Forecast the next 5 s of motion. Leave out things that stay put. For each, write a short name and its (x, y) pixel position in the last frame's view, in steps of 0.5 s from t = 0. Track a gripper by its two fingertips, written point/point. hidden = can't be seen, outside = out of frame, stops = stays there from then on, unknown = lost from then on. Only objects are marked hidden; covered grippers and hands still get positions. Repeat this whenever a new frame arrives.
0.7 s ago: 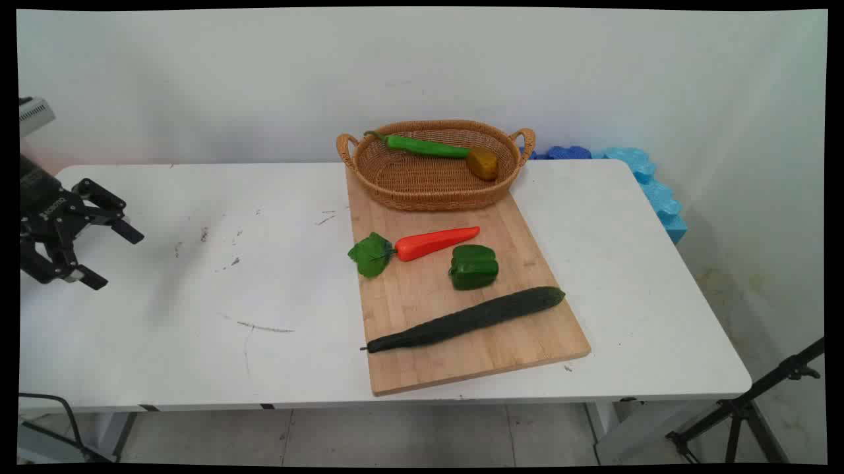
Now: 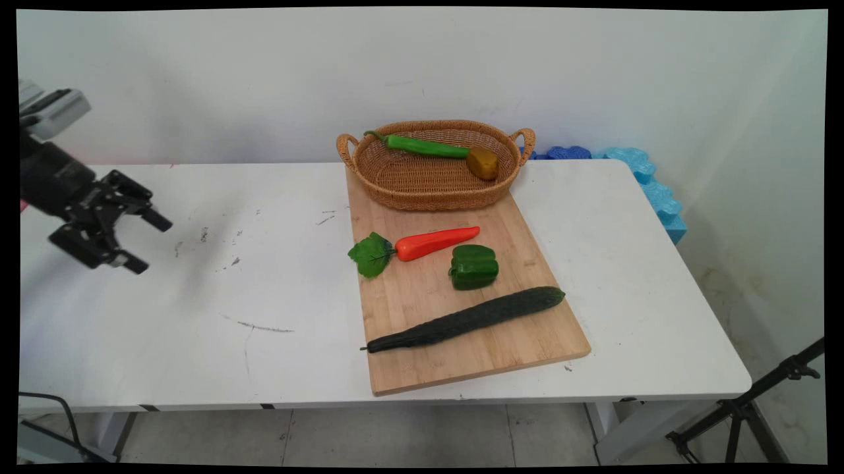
black two-finger gripper: (167, 225)/(142, 267) (225, 196)/(214, 233) (282, 166)/(286, 198) (342, 144)/(354, 173) (396, 135)/(408, 163) (435, 134)/(446, 163) (462, 137)/(469, 169) (480, 142)/(483, 175) (489, 146)/(489, 179) (492, 151)/(490, 178) (493, 156)/(492, 173)

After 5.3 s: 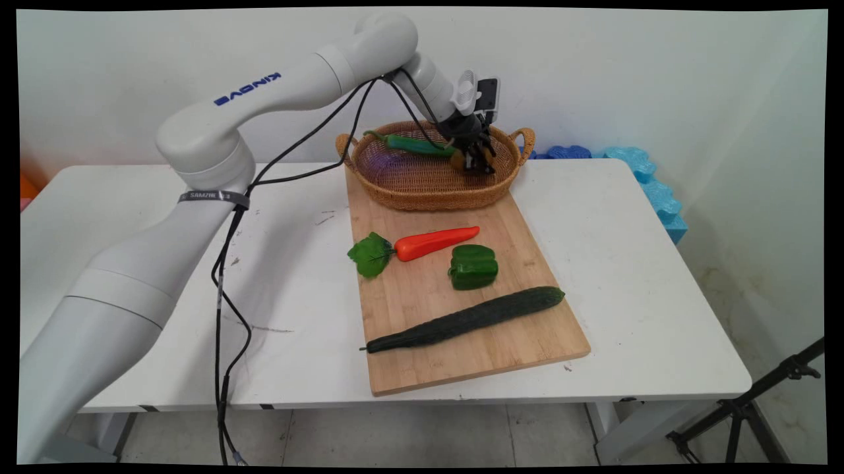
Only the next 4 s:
brownish-yellow potato: (471, 159) (468, 151) (464, 145) (456, 148) (438, 167) (414, 207) (400, 246) (394, 271) (393, 280)
black two-finger gripper: (492, 154)/(491, 171) (491, 144)/(489, 161) (489, 136)/(488, 153) (482, 138)/(484, 155) (465, 157)/(468, 176) (442, 196)/(446, 216) (429, 234)/(433, 255) (422, 258)/(426, 279) (421, 266)/(425, 288)

